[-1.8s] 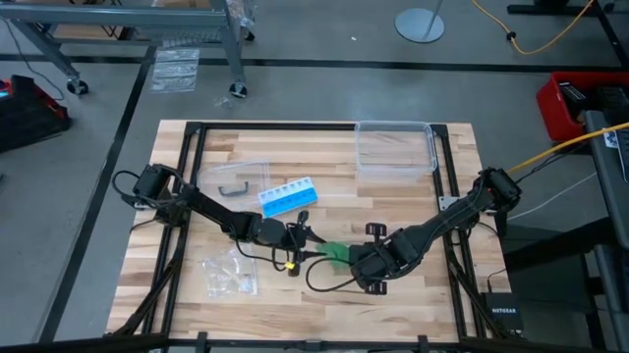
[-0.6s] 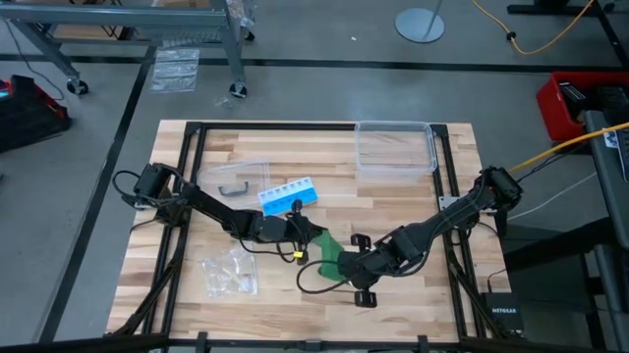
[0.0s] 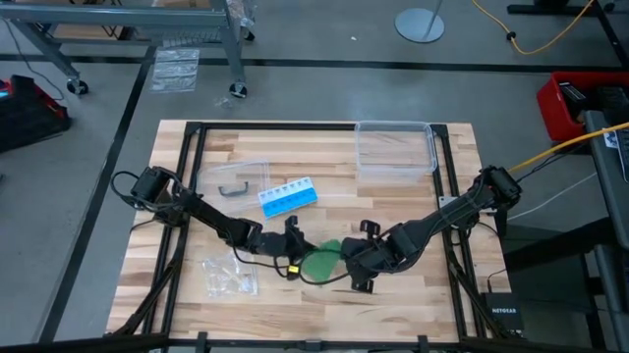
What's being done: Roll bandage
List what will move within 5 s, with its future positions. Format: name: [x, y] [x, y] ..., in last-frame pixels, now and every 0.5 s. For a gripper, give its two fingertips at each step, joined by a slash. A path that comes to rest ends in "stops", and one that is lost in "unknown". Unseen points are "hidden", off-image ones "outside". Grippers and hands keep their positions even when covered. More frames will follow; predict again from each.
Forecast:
green bandage: [320, 261] [324, 251] [326, 241] [322, 231] [318, 220] [316, 212] [320, 216] [325, 223] stops
robot's left gripper: [319, 249]/[319, 249] [317, 235]/[318, 238] [310, 250]/[310, 256] [315, 235]/[316, 238] [321, 220]/[322, 222] [323, 225]/[325, 234] [328, 238]/[329, 250] [331, 227]/[332, 239] [331, 230]/[331, 242] [331, 226]/[332, 241] [334, 225]/[335, 239]
robot's right gripper: [351, 260]/[352, 256] [357, 274]/[358, 271] [349, 249]/[350, 246] [336, 225]/[337, 222] [323, 224]/[324, 222] [324, 226]/[325, 224] [333, 228]/[334, 226] [338, 236]/[338, 233] [339, 236]/[339, 233] [336, 235]/[336, 232] [334, 234]/[334, 231]

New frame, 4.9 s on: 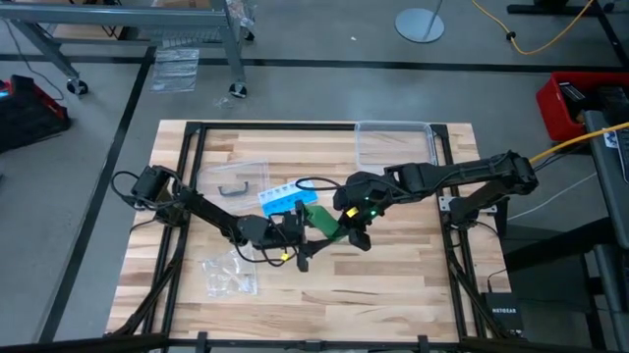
robot's left gripper: [334, 224]/[335, 240] [335, 231]/[335, 235] [334, 232]/[334, 236] [333, 227]/[333, 230] [332, 227]/[332, 230] [331, 235]/[331, 237] [331, 234]/[332, 236] [339, 223]/[339, 225] [337, 238]/[337, 240] stops
robot's right gripper: [334, 234]/[334, 231] [335, 236]/[335, 230] [336, 239]/[335, 232] [340, 228]/[339, 220] [365, 223]/[365, 214] [375, 206]/[376, 197] [399, 212]/[401, 204] [387, 220]/[387, 214] [369, 221]/[369, 214] [350, 230]/[350, 216] [342, 242]/[339, 228]

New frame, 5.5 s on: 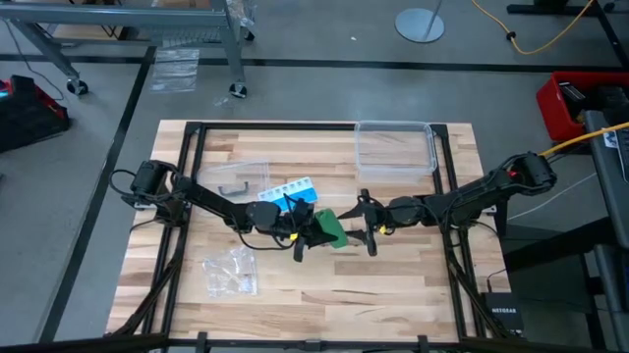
green bandage: [331, 228] [331, 231] [333, 225] [338, 215] [342, 210] [343, 209] [344, 211] [346, 213] [341, 218] [340, 218] [346, 213]
robot's left gripper: [338, 236]/[337, 238] [337, 239]/[337, 241] [331, 244]/[332, 245] [330, 229]/[331, 230] [327, 227]/[328, 227] [323, 224]/[324, 224] [319, 229]/[321, 229] [314, 232]/[316, 232] [300, 244]/[302, 244] [303, 244]/[304, 244] [309, 222]/[310, 223]
robot's right gripper: [339, 232]/[338, 217] [338, 224]/[338, 224] [342, 209]/[342, 209] [357, 205]/[357, 205] [365, 201]/[365, 201] [363, 199]/[363, 199] [373, 199]/[373, 199] [375, 205]/[375, 205] [381, 203]/[381, 203] stops

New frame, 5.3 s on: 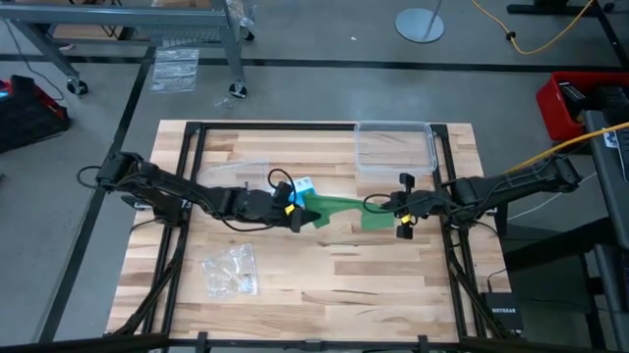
green bandage: [349, 210] [344, 209] [340, 208] [338, 209] [337, 211] [336, 213] [337, 215] [335, 209] [332, 208] [333, 212] [332, 215]
robot's left gripper: [319, 216]/[320, 216] [326, 214]/[326, 214] [327, 207]/[328, 208] [328, 206]/[328, 207] [327, 200]/[327, 202] [327, 209]/[328, 211] [331, 217]/[332, 218] [334, 217]/[334, 219] [333, 215]/[333, 216] [332, 223]/[332, 224] [330, 233]/[330, 234]
robot's right gripper: [381, 207]/[381, 207] [372, 197]/[372, 197] [358, 206]/[358, 205] [355, 213]/[357, 203] [354, 215]/[357, 201] [349, 213]/[353, 198] [348, 212]/[352, 198] [349, 206]/[354, 192] [350, 206]/[353, 195] [360, 188]/[360, 188] [359, 186]/[359, 186]

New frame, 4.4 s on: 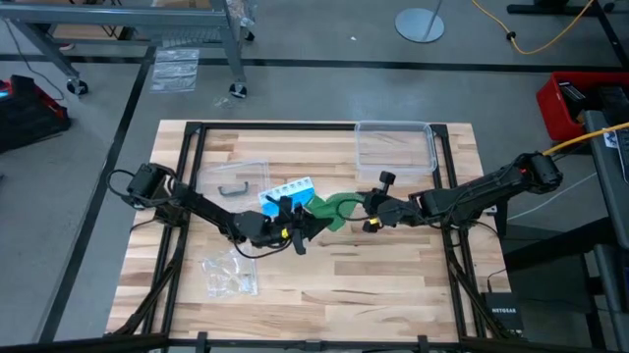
green bandage: [332, 211] [334, 216] [325, 213] [325, 216] [327, 215] [329, 212] [329, 218] [328, 225] [326, 234] [322, 252] [303, 248]
robot's left gripper: [332, 219]/[332, 221] [330, 234]/[330, 235] [324, 225]/[324, 227] [325, 226]/[325, 228] [325, 226]/[325, 228] [329, 215]/[330, 216] [331, 205]/[332, 207] [331, 223]/[331, 225] [331, 241]/[331, 243] [323, 258]/[323, 258] [296, 255]/[297, 255]
robot's right gripper: [357, 193]/[358, 191] [361, 181]/[361, 181] [356, 194]/[356, 193] [352, 206]/[355, 195] [355, 208]/[359, 191] [355, 212]/[359, 196] [355, 211]/[359, 194] [354, 215]/[357, 198] [352, 226]/[351, 208] [370, 228]/[368, 212] [374, 228]/[372, 212]

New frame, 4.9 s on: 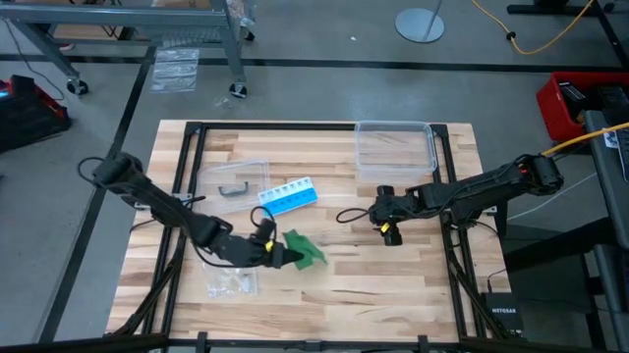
green bandage: [304, 249] [301, 242] [308, 236] [316, 230] [318, 222] [324, 211] [326, 207] [326, 205] [326, 205] [330, 211] [335, 212]
robot's left gripper: [302, 256]/[303, 256] [298, 248]/[299, 248] [304, 229]/[305, 230] [321, 230]/[322, 230] [329, 221]/[330, 221] [334, 203]/[335, 203] [332, 197]/[336, 197] [332, 195]/[337, 195] [331, 192]/[336, 192] [337, 193]/[342, 194] [341, 225]/[344, 228]
robot's right gripper: [374, 228]/[372, 212] [374, 228]/[372, 212] [367, 228]/[366, 211] [362, 219]/[362, 202] [362, 219]/[362, 202] [362, 217]/[362, 200] [362, 217]/[362, 200] [362, 217]/[362, 200] [362, 217]/[362, 200] [362, 217]/[362, 200] [362, 226]/[361, 209]

